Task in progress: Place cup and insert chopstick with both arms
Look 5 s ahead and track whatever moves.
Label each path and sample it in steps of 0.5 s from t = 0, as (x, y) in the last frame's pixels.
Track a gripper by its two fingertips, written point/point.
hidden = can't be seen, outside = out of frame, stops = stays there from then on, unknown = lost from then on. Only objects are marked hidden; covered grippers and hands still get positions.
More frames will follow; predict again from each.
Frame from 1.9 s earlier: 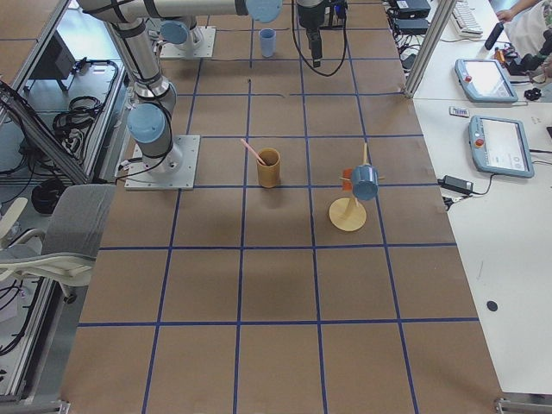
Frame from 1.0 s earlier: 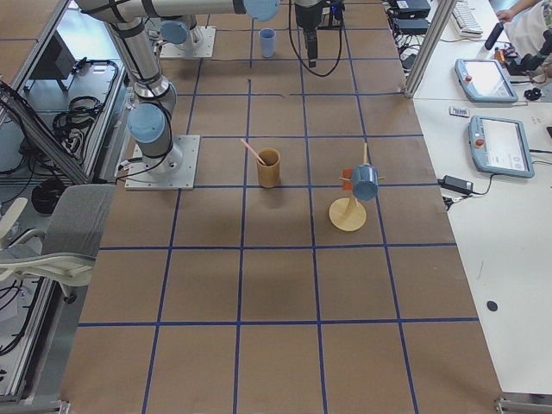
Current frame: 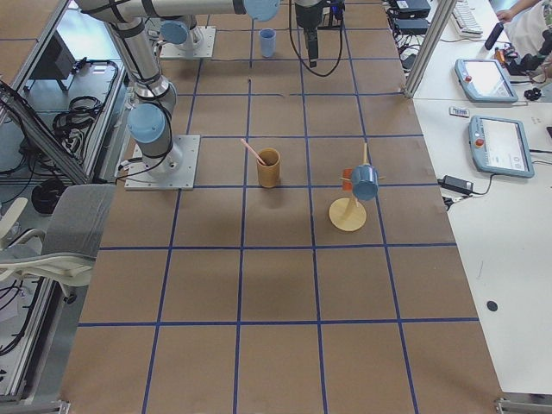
light blue cup: (267, 43) (267, 43) (267, 43) (267, 43) (267, 43) (267, 43) (268, 43) (268, 42) (284, 49) (304, 56) (323, 64)
robot's left gripper: outside outside outside/(286, 5) (268, 23)/(266, 33) (263, 36)/(259, 46) (263, 39)/(257, 49) (263, 43)/(260, 48) (264, 40)/(264, 40) (273, 36)/(272, 36) (293, 42)/(293, 43) (325, 58)/(325, 58)
robot's right gripper: (311, 50)/(314, 67) (310, 50)/(313, 67) (310, 50)/(313, 67) (310, 50)/(313, 67) (309, 50)/(313, 67) (309, 50)/(312, 67) (305, 57)/(309, 74) (292, 84)/(293, 102) (278, 112)/(278, 131) (259, 134)/(256, 153) (247, 138)/(244, 155)

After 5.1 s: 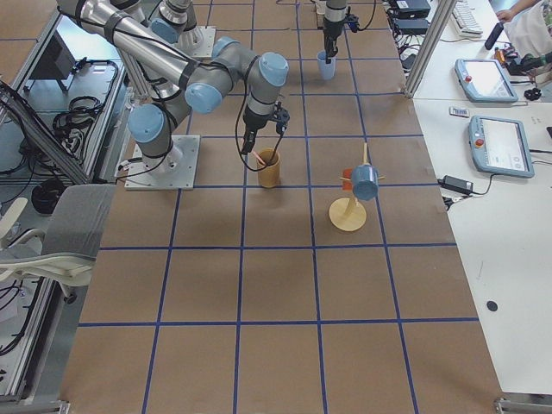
light blue cup: (327, 66) (327, 73) (327, 80) stops
pink chopstick: (258, 158) (260, 157) (262, 157) (262, 155) (263, 148) (264, 134) (264, 118) (279, 97) (301, 73) (320, 53) (321, 51)
robot's left gripper: (328, 62)/(328, 62) (336, 71)/(336, 72) (332, 79)/(332, 79) (332, 80)/(332, 81) (330, 81)/(331, 82) (330, 77)/(333, 81) (332, 53)/(337, 64) (318, 26)/(319, 38) (300, 4)/(297, 16) outside outside
robot's right gripper: (246, 139)/(244, 155) (245, 145)/(244, 151) (248, 145)/(248, 147) (248, 140)/(248, 142) (252, 126)/(252, 128) (250, 118)/(249, 120) (248, 101)/(248, 103) (269, 89)/(269, 91) (297, 59)/(297, 60) (309, 40)/(308, 41) (307, 33)/(307, 34)

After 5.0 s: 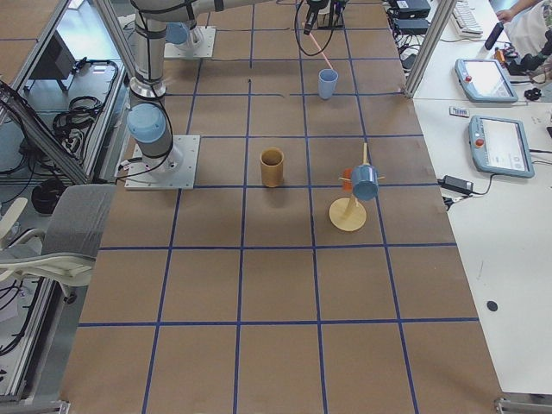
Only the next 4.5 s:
pink chopstick: (321, 51) (320, 57) (318, 62) (318, 67) (321, 68) stops
robot's right gripper: (307, 33)/(307, 34) (307, 39)/(307, 41) (305, 45)/(305, 46) (311, 46)/(310, 48) (316, 42)/(314, 52) (327, 48)/(328, 60) (321, 61)/(325, 77) (304, 52)/(310, 68) (298, 50)/(303, 67) (298, 51)/(302, 69)

